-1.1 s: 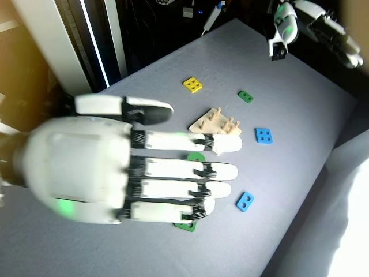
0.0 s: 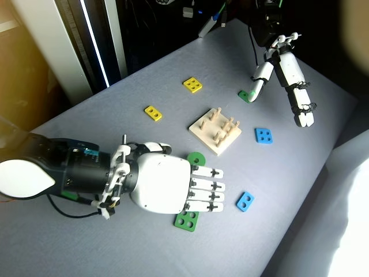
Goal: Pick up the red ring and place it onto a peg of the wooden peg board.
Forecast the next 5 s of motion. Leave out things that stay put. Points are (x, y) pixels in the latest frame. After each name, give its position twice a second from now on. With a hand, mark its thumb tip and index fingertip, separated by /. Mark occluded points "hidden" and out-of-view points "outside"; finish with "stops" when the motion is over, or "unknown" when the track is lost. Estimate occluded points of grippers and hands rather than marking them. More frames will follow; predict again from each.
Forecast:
green ring: (196, 160) (196, 160) (196, 160) (196, 160) (196, 160) (196, 160) (196, 160) (196, 160) (195, 157) (206, 131) (209, 119)
left robot hand: (170, 151)/(222, 174) (175, 149)/(223, 170) (179, 149)/(224, 169) (183, 151)/(223, 173) (185, 154)/(219, 172) (187, 155)/(216, 169) (188, 156)/(212, 167) (188, 156)/(211, 166) (187, 154)/(209, 163) (198, 128)/(219, 134) (201, 117)/(222, 119)

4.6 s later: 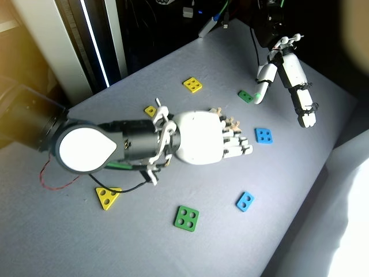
green ring: (208, 126) (209, 118) (211, 109) (213, 107) (216, 112) (214, 114) (212, 116) (208, 120) (204, 124) hidden (204, 125)
left robot hand: (200, 123)/(221, 128) (201, 116)/(222, 117) (202, 109)/(223, 105) (204, 108)/(225, 101) (206, 112)/(228, 106) (205, 113)/(227, 108) (203, 116)/(225, 110) (199, 117)/(227, 111) (194, 113)/(241, 108) (189, 109)/(244, 112) (175, 104)/(251, 126)
right robot hand: (257, 103)/(306, 126) (257, 103)/(307, 127) (257, 103)/(307, 127) (257, 103)/(308, 127) (257, 103)/(308, 127) (257, 103)/(308, 127) (257, 103)/(309, 127) (258, 103)/(309, 127) (257, 103)/(308, 126) (256, 100)/(307, 123) (265, 83)/(327, 98)

